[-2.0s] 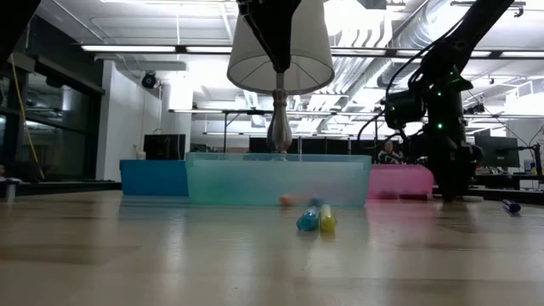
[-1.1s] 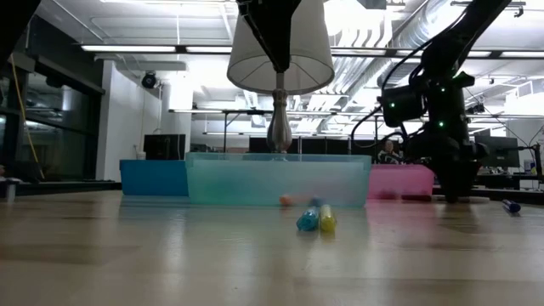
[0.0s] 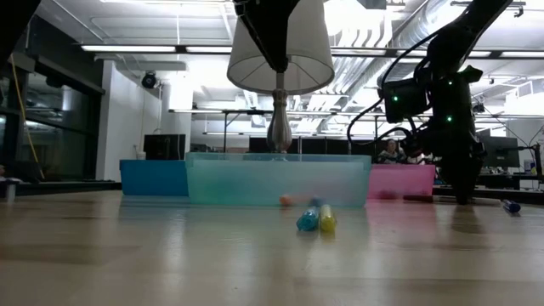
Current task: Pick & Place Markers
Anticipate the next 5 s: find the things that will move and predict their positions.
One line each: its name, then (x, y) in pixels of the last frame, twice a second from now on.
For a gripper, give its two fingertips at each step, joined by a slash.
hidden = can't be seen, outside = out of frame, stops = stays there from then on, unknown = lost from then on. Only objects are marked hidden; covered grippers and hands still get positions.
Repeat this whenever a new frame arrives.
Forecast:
dark-capped marker: (451, 200) (451, 200) (450, 187) (450, 155) (441, 93) (434, 14) hidden hidden hidden hidden hidden
blue-capped marker: (511, 206) (511, 206) (524, 206) (534, 207) (530, 207) (508, 205) (495, 204) (475, 202) (463, 202) (451, 201) (448, 200)
robot's left gripper: (277, 70)/(282, 71) (277, 70)/(282, 71) (281, 70)/(287, 70) (295, 67)/(302, 66) (344, 35)/(356, 27) outside outside outside outside outside outside
robot's right gripper: (475, 211)/(477, 211) (474, 212)/(475, 212) (465, 191)/(466, 191) (462, 159)/(463, 160) (449, 99)/(449, 101) (432, 21)/(432, 23) outside outside outside outside outside

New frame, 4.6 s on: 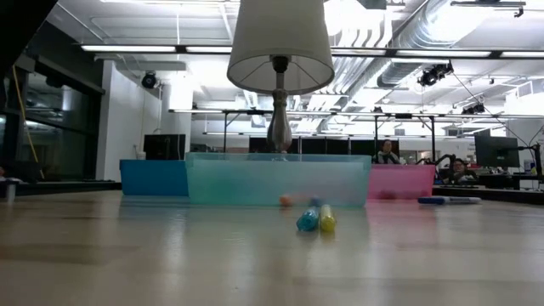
dark-capped marker: hidden hidden hidden hidden hidden (173, 95) (174, 120) (174, 145) hidden hidden hidden
robot's left gripper: outside outside outside outside (258, 32)/(260, 32) (181, 87)/(182, 88) (177, 135)/(177, 136) (174, 154)/(173, 155) (178, 160)/(172, 164) (167, 161)/(160, 164) (177, 149)/(169, 153)
robot's right gripper: outside outside outside outside outside outside outside/(413, 10) (405, 1)/(407, 21) outside/(407, 19) outside/(407, 19) outside/(407, 17)

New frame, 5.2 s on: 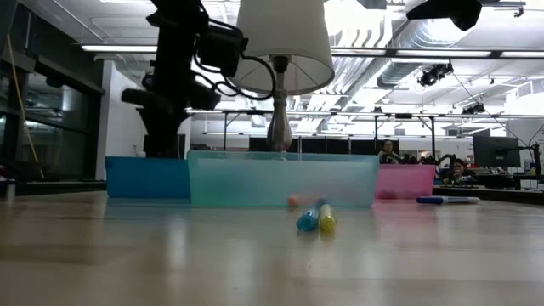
blue-capped marker: (448, 200) (448, 200) (448, 200) (448, 200) (448, 200) (448, 200) (448, 200) (448, 200) (449, 200) (446, 197) (420, 178)
robot's left gripper: (168, 149)/(160, 152) (178, 120)/(171, 117) (192, 78)/(190, 67) (190, 40)/(194, 21) (205, 18)/outside (206, 19)/outside (206, 20)/outside (203, 21)/outside stops
robot's right gripper: outside/(407, 16) (418, 0)/(414, 25) (453, 70)/(448, 87) (469, 130)/(450, 134) (458, 162)/(436, 165) (458, 188)/(434, 189) (482, 212)/(454, 208) (479, 214)/(455, 212) (468, 213)/(462, 212) (456, 208)/(454, 208) (420, 186)/(419, 186)

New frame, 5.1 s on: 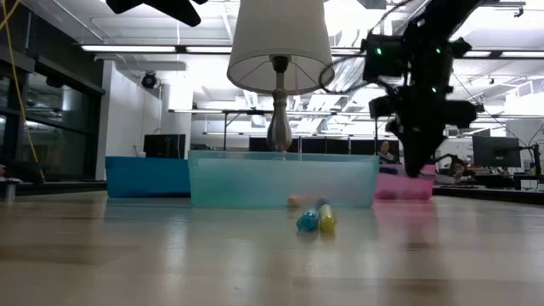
blue-capped marker: (415, 174) (382, 84) hidden hidden hidden hidden hidden hidden (214, 41) (193, 85) (180, 136)
robot's left gripper: (203, 22)/(211, 1) (226, 31)/(236, 14) (298, 5)/outside outside outside outside outside outside (258, 32)/(259, 30) (181, 105)/(182, 106) (164, 152)/(164, 153)
robot's right gripper: (414, 180)/(413, 179) (382, 102)/(381, 102) outside outside outside outside outside outside outside outside outside

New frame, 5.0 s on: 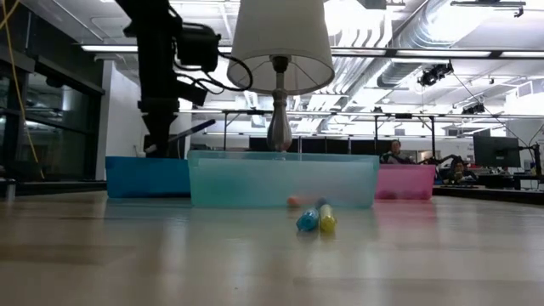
blue-capped marker: (180, 136) (170, 156) hidden hidden hidden hidden hidden hidden hidden hidden hidden
light blue highlighter: (309, 219) (309, 219) (309, 219) (309, 219) (309, 219) (309, 219) (309, 219) (309, 219) (309, 219) (302, 216) (298, 216)
yellow highlighter: (327, 218) (327, 218) (327, 218) (327, 218) (327, 218) (327, 218) (327, 218) (327, 218) (327, 218) (370, 218) (386, 218)
robot's left gripper: (164, 152)/(164, 153) (152, 169)/(152, 169) (151, 174)/(150, 176) (143, 154)/(145, 155) (162, 122)/(170, 117) (225, 96)/(240, 81) (291, 114)/(315, 100) (319, 157)/(349, 148) (297, 176)/(326, 171) (291, 212)/(321, 210) (285, 225)/(315, 225)
robot's right gripper: outside outside outside outside/(391, 11) (404, 24)/(409, 31) (421, 37)/(424, 41) (428, 40)/(429, 44) (435, 43)/(436, 48) (440, 46)/(441, 51) (442, 46)/(442, 51) (445, 45)/(444, 51)

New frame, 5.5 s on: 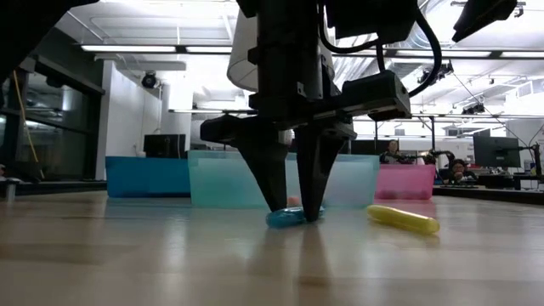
light blue highlighter: (294, 216) (292, 213) (290, 211) (289, 181) (288, 132) (292, 131) (299, 154) (305, 182) (308, 200) stops
robot's left gripper: (279, 240)/(307, 243) (294, 242)/(299, 242) (298, 223)/(303, 223) (321, 162)/(325, 162) (290, 119)/(293, 119) (295, 131)/(299, 131) (302, 157)/(305, 157) (301, 173)/(310, 173) (300, 175)/(308, 175) (302, 118)/(310, 118) (293, 60)/(300, 60)
robot's right gripper: (456, 31)/(455, 41) (461, 26)/(459, 37) (462, 27)/(460, 38) (462, 28)/(461, 38) stops

